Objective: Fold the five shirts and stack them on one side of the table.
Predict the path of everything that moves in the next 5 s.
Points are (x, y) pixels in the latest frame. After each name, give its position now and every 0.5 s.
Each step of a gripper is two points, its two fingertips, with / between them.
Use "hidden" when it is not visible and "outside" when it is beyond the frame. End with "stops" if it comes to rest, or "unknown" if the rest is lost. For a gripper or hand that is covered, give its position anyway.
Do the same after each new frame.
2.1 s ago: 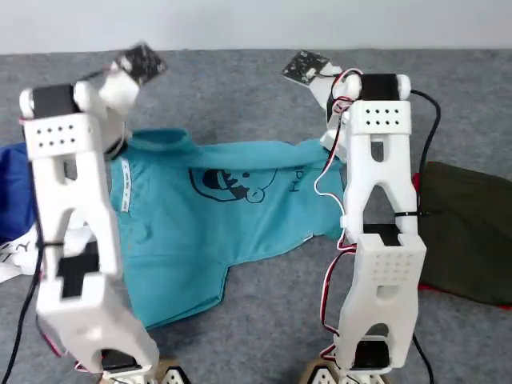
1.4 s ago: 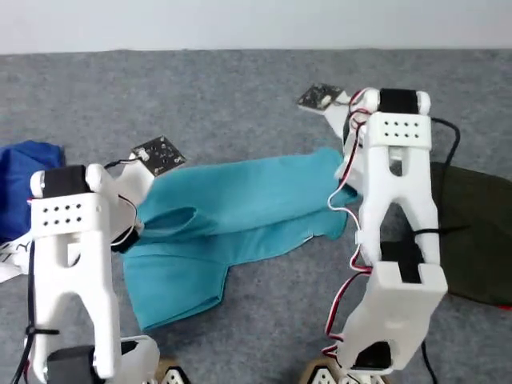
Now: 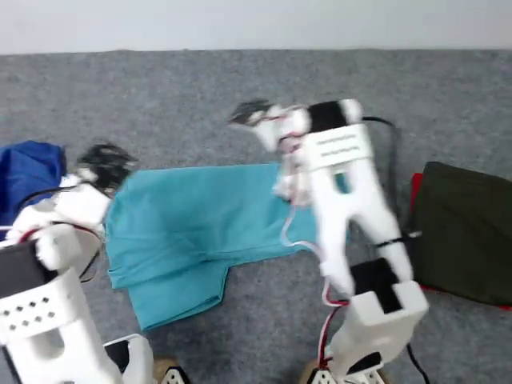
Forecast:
left gripper: (70, 276)/(86, 274) (41, 297)/(55, 294) (12, 319)/(25, 314) (6, 323)/(19, 318) stops
right gripper: (302, 210)/(314, 202) (243, 230)/(254, 219) (185, 249)/(194, 237) (183, 242)/(188, 235) (201, 225)/(206, 219) (200, 224)/(206, 216) (183, 227)/(188, 218) (166, 231)/(170, 220) (154, 241)/(158, 229) (155, 251)/(159, 239) (159, 256)/(162, 248)

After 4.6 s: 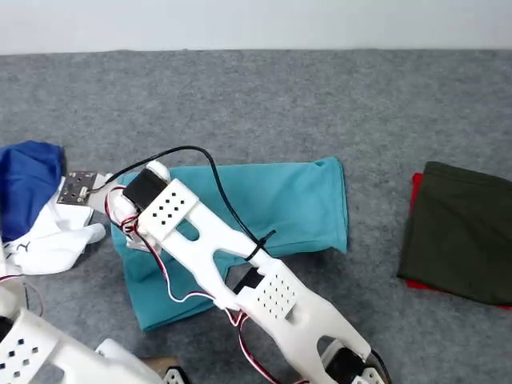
left gripper: (6, 323)/(19, 318) (6, 323)/(19, 318) (6, 323)/(19, 318) (15, 317)/(29, 313) (21, 314)/(35, 310) stops
right gripper: (156, 252)/(159, 241) (160, 257)/(163, 249) (158, 250)/(161, 244) (165, 243)/(168, 236) (165, 235)/(168, 228) (184, 208)/(188, 202) (191, 206)/(198, 198) (183, 221)/(190, 211) (176, 242)/(182, 232) (169, 262)/(174, 253) (163, 277)/(166, 268)

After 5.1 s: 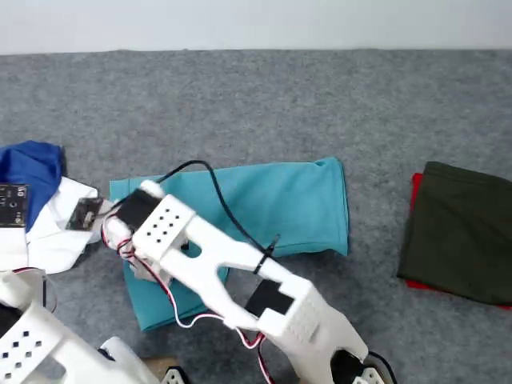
left gripper: (22, 314)/(36, 310) (22, 314)/(36, 310) (22, 314)/(36, 310) (22, 314)/(36, 310) (22, 314)/(36, 310) (27, 311)/(42, 308) (86, 295)/(101, 299) (116, 287)/(130, 293) (134, 283)/(148, 289) (146, 281)/(158, 287) (147, 283)/(156, 287)
right gripper: (162, 280)/(165, 270) (161, 290)/(163, 280) (158, 286)/(161, 277) (162, 294)/(164, 285) (163, 294)/(166, 286) (174, 261)/(179, 250) (272, 210)/(282, 202) (320, 207)/(333, 201) (351, 218)/(364, 213) (370, 224)/(383, 220) (370, 224)/(383, 220)

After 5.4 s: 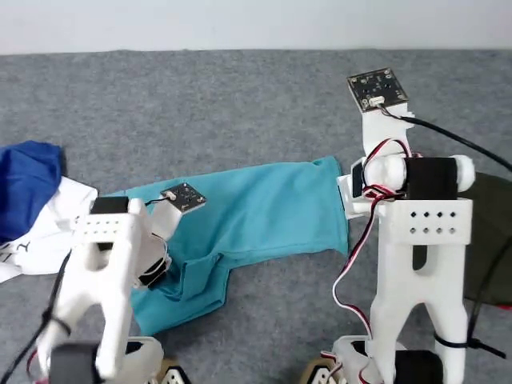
left gripper: (148, 285)/(154, 288) (148, 286)/(154, 289) (146, 284)/(156, 289) (145, 281)/(157, 285) (140, 287)/(149, 290) (135, 289)/(142, 293) (124, 273)/(131, 275) (125, 233)/(132, 234) (137, 206)/(144, 207) (151, 183)/(158, 185) (144, 191)/(153, 194)
right gripper: (370, 224)/(383, 220) (370, 224)/(383, 220) (370, 224)/(383, 220) (370, 224)/(383, 220) (370, 224)/(383, 220) (369, 224)/(383, 220) (355, 207)/(369, 203) (320, 194)/(332, 189) (335, 187)/(345, 182) (364, 180)/(370, 177) (353, 180)/(360, 177)

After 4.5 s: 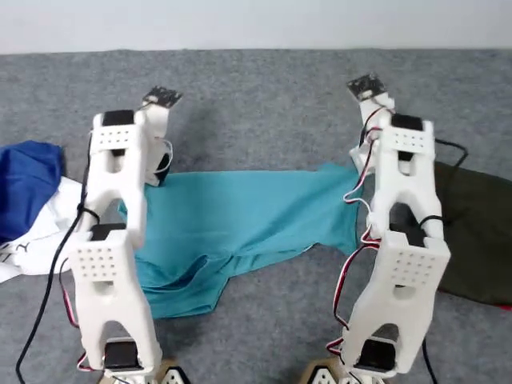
teal shirt: (224, 230) (224, 229) (223, 228) (223, 224) (223, 215) stops
left gripper: (151, 183)/(158, 185) (144, 191)/(153, 194) (138, 196)/(148, 200) (135, 188)/(142, 190) (132, 176)/(141, 178) (91, 176)/(104, 179) (22, 216)/(38, 213) outside outside outside outside
right gripper: (364, 180)/(370, 177) (353, 180)/(360, 177) (344, 180)/(351, 176) (344, 177)/(351, 173) (348, 168)/(356, 165) (330, 161)/(340, 156) (257, 188)/(267, 179) (165, 262)/(168, 250) (148, 275)/(150, 263) (142, 269)/(145, 259) (140, 273)/(143, 262)

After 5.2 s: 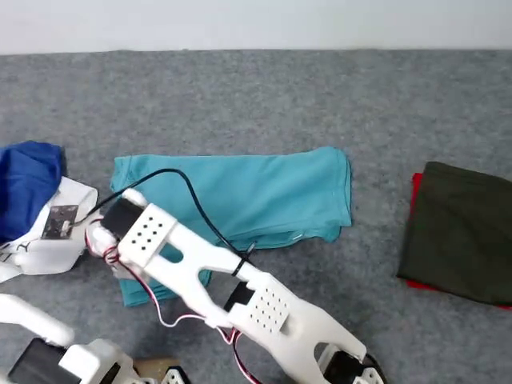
teal shirt: (220, 214) (220, 214) (220, 214) (220, 214) (225, 207) (229, 202) stops
right gripper: (142, 278)/(144, 266) (138, 297)/(140, 286) (146, 292)/(147, 283) (153, 287)/(155, 281) (162, 251)/(165, 245) (189, 209)/(194, 203) (169, 224)/(173, 217) (191, 197)/(196, 190) (220, 179)/(228, 172) (258, 191)/(268, 182) (304, 220)/(315, 208)

